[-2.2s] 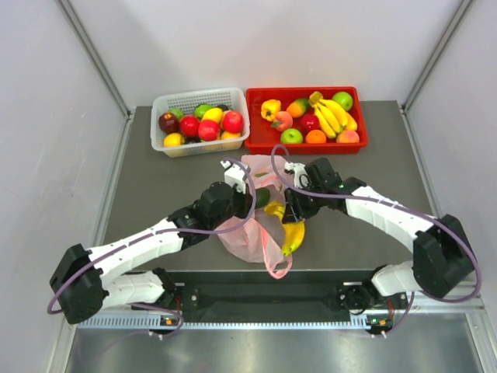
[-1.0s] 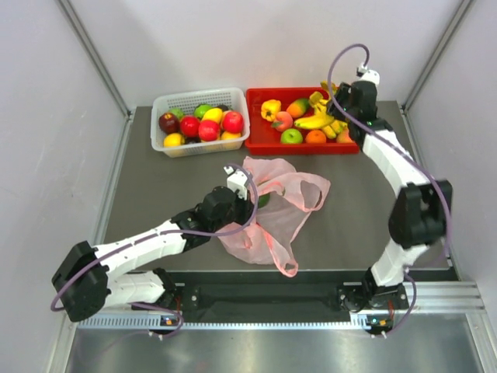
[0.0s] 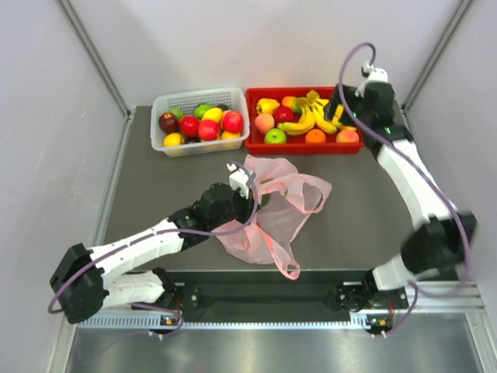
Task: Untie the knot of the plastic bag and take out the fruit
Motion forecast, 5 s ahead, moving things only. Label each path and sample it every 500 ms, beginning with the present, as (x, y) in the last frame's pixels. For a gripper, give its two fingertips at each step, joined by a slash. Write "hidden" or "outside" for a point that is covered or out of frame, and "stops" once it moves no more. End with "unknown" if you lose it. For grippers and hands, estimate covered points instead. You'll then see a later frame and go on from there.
pink plastic bag: (269, 212) (264, 220) (269, 230) (270, 233) (269, 232) stops
robot's left gripper: (260, 206)/(260, 206) (255, 222)/(255, 222) (252, 243)/(252, 243) (246, 245)/(246, 245) stops
robot's right gripper: (324, 109)/(350, 113) (289, 212)/(301, 202) (266, 253)/(279, 239) (257, 253)/(277, 235) (254, 251)/(266, 239) (259, 249)/(276, 234) (258, 260)/(268, 249) (258, 258)/(264, 251) (255, 255)/(264, 245) (259, 246)/(266, 240) (258, 248)/(258, 248)

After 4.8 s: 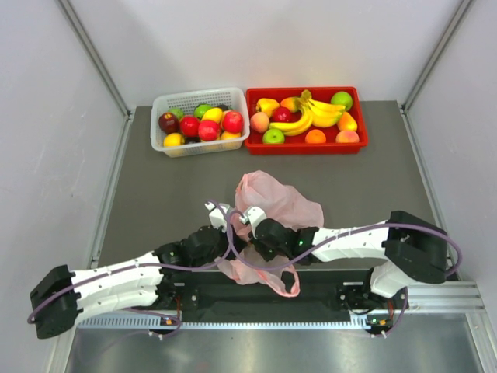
pink plastic bag: (269, 231) (269, 224) (270, 222) (268, 221) (267, 220) (267, 219) (266, 219) (267, 219) (266, 216) (264, 214) (251, 213)
dragon fruit: (252, 233) (259, 237) (267, 233) (273, 221) (302, 144) (318, 105) stops
robot's left gripper: (246, 243)/(246, 243) (245, 234)/(245, 234) (243, 229)/(243, 229) (244, 229)/(244, 229) (244, 229)/(244, 229) (244, 227)/(244, 227) (243, 224)/(243, 224) (246, 226)/(246, 226) (250, 221)/(250, 221) (251, 216)/(251, 216) (240, 224)/(240, 224)
robot's right gripper: (257, 248)/(257, 247) (272, 252)/(272, 252) (284, 251)/(284, 251) (290, 248)/(290, 248) (306, 165)/(306, 165) (317, 117)/(317, 117) (305, 118)/(328, 117) (295, 143)/(323, 136) (275, 228)/(275, 228) (256, 220)/(260, 218) (237, 193)/(262, 188)

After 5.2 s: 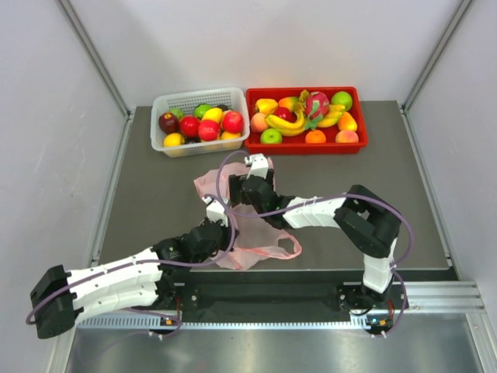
pink plastic bag: (243, 213) (235, 219) (229, 217) (232, 213) (234, 217) (239, 213) (241, 209) (231, 214) (229, 217) (229, 219) (233, 222)
robot's left gripper: (237, 231)/(237, 231) (230, 237)/(230, 237) (216, 226)/(216, 226) (202, 219)/(202, 219) (212, 223)/(212, 223) (224, 221)/(224, 221) (229, 209)/(229, 209) (226, 221)/(226, 221) (223, 228)/(223, 228) (221, 234)/(221, 234) (222, 237)/(222, 237)
robot's right gripper: (231, 188)/(256, 183) (219, 193)/(242, 185) (243, 196)/(264, 191) (264, 202)/(286, 198) (276, 216)/(297, 211) (257, 217)/(257, 217) (234, 208)/(234, 208) (207, 190)/(229, 181) (197, 201)/(217, 190) (238, 195)/(254, 191) (255, 197)/(271, 193)

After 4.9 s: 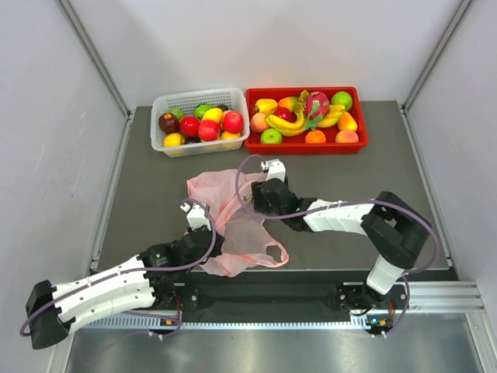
pink plastic bag: (233, 222) (234, 215) (238, 203) (225, 193) (207, 191) (218, 199) (238, 204) (263, 221) (278, 262) stops
dark green avocado: hidden (283, 210) (292, 220) (301, 200) (315, 170) (310, 122) (296, 105) (291, 113) stops
robot's left gripper: (222, 237)/(222, 237) (222, 227)/(222, 227) (216, 203)/(216, 203) (193, 195)/(193, 195) (181, 198)/(181, 198) (208, 203)/(208, 203) (226, 209)/(227, 209) (247, 222)/(249, 224) (260, 247)/(260, 250) (253, 218)/(267, 233) (241, 199)/(259, 214)
robot's right gripper: (255, 198)/(271, 194) (268, 212)/(278, 203) (274, 227)/(283, 218) (277, 209)/(285, 201) (305, 176)/(317, 175) (302, 117)/(316, 120) (285, 103)/(307, 104) (295, 114)/(319, 115) (321, 135)/(347, 135) (331, 156)/(358, 154) (344, 185)/(371, 176)

